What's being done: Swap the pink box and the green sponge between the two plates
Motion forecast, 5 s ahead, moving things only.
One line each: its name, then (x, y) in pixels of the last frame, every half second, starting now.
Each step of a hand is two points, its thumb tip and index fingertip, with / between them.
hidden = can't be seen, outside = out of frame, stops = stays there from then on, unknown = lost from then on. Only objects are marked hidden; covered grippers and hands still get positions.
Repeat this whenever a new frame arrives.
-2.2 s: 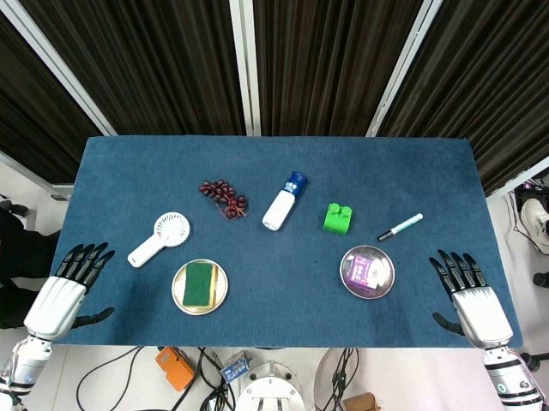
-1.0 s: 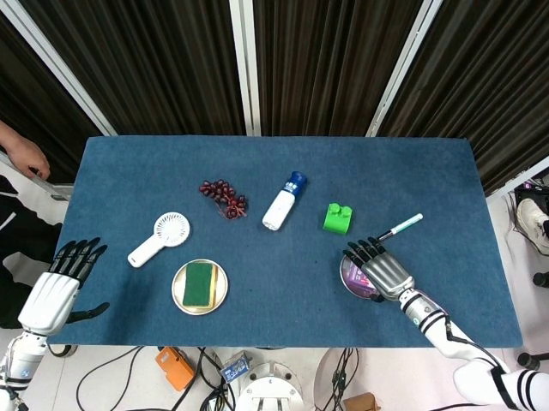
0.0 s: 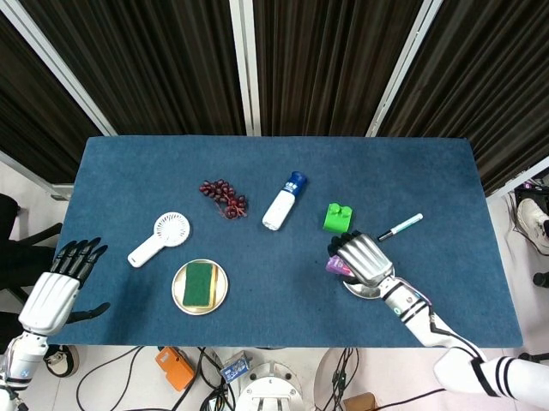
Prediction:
pink box: (341, 264) (289, 255) stops
green sponge: (199, 285) (199, 285) (199, 285) (199, 285) (198, 285) (199, 284) (234, 289) (284, 299) (296, 298) stops
left robot hand: (109, 305)/(107, 247) (106, 304)/(104, 246) (137, 315)/(144, 260) (188, 318)/(206, 269) (206, 309)/(223, 262) (206, 304)/(219, 262) (241, 308)/(253, 271) (289, 319)/(307, 278) (301, 319)/(324, 272) (296, 325)/(323, 273) (297, 302)/(319, 249)
right robot hand: (344, 279)/(329, 249) (287, 274)/(270, 245) (324, 283)/(296, 238) (392, 295)/(372, 244) (415, 306)/(400, 253) (415, 309)/(400, 255) (414, 307)/(399, 253) (415, 304)/(401, 249) (421, 303)/(409, 247) stops

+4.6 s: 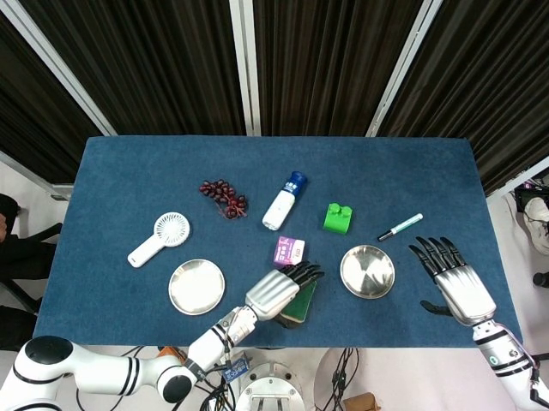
pink box: (290, 253) (290, 253) (290, 253) (289, 253) (285, 254) (247, 252) (197, 271) (202, 286) stops
green sponge: (297, 300) (294, 296) (294, 296) (294, 296) (294, 296) (294, 296) (294, 296) (294, 296) (294, 296) (294, 296) (317, 280)
left robot hand: (297, 325)/(324, 274) (298, 296)/(317, 242) (291, 282)/(308, 238) (286, 274)/(301, 237) (282, 273)/(296, 238) (241, 274)/(256, 235) (191, 294)/(207, 256) (192, 313)/(213, 260) (165, 305)/(176, 249) (160, 306)/(169, 248) (154, 304)/(161, 248)
right robot hand: (421, 302)/(409, 247) (422, 303)/(412, 247) (424, 304)/(413, 247) (425, 305)/(414, 247) (425, 305)/(414, 248) (424, 306)/(413, 248) (421, 308)/(408, 252) (391, 307)/(366, 257) (319, 302)/(282, 270) (301, 308)/(273, 282) (325, 291)/(303, 263)

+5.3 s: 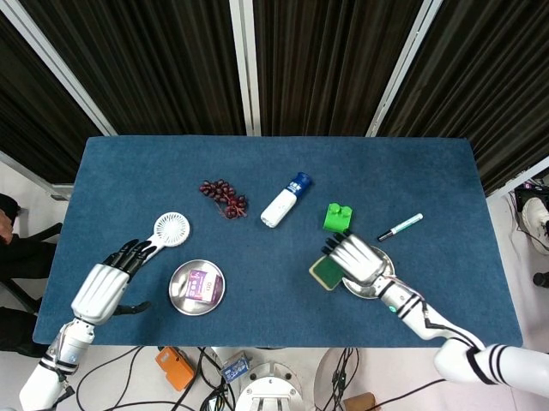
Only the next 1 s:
green sponge: (332, 269) (362, 271) (362, 271)
left robot hand: (150, 303)/(156, 248) (148, 305)/(154, 250) (142, 307)/(145, 251)
right robot hand: (341, 279)/(323, 250) (376, 287)/(356, 251) (384, 296)/(359, 246)

